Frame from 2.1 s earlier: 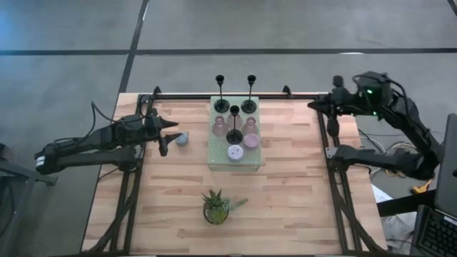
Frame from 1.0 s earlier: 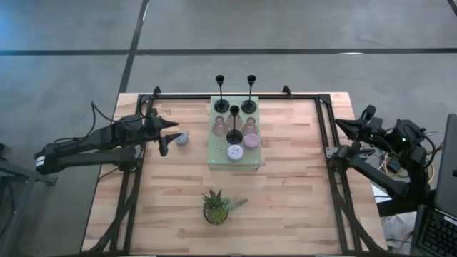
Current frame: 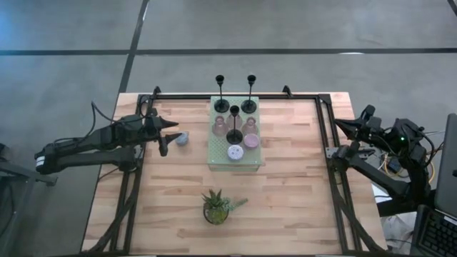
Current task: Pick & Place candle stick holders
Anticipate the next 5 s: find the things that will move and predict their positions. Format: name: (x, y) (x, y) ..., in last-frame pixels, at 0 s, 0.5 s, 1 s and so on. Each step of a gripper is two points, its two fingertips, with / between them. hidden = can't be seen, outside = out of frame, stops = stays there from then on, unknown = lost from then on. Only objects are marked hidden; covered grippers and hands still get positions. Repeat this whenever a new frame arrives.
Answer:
robot's left gripper: (179, 124)/(182, 133) (179, 124)/(182, 133) (178, 123)/(182, 130) (181, 122)/(183, 130) (182, 128)/(184, 136) (180, 133)/(183, 147) (177, 125)/(181, 140) (176, 126)/(184, 137) (177, 132)/(186, 142) (179, 134)/(188, 144) (180, 136)/(188, 145)

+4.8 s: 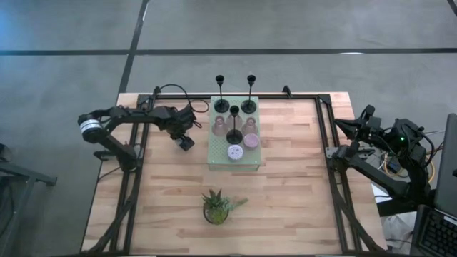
blue patterned candle tin: (182, 138) (182, 138) (178, 138) (175, 136) (177, 134) (186, 139) (196, 140) (200, 142) (203, 143) (206, 145) (213, 145)
robot's left gripper: (179, 136)/(188, 145) (181, 135)/(188, 145) (179, 136)/(186, 145) (175, 134)/(182, 143) (178, 130)/(182, 140) (187, 137)/(190, 148) (196, 135)/(200, 148) (204, 136)/(204, 150) (210, 134)/(206, 149) (216, 139)/(208, 153) (221, 141)/(213, 154)

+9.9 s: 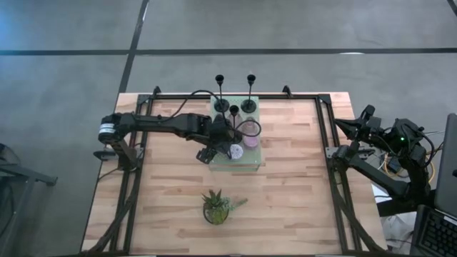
robot's left gripper: (225, 135)/(217, 151) (225, 135)/(216, 151) (225, 136)/(216, 153) (224, 136)/(215, 153) (220, 137)/(212, 155) (204, 131)/(201, 149) (185, 121)/(186, 128) (178, 129)/(178, 129) (173, 140)/(173, 140) (176, 150)/(176, 150) (182, 153)/(182, 153)

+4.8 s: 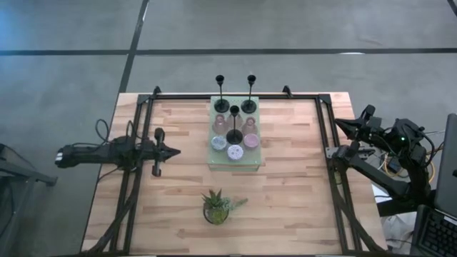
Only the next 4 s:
robot's right gripper: (334, 120)/(334, 120) (334, 120)/(334, 120) (334, 120)/(334, 120) (344, 111)/(344, 111) (300, 138)/(300, 138) (294, 149)/(294, 149) (290, 152)/(290, 152) stops

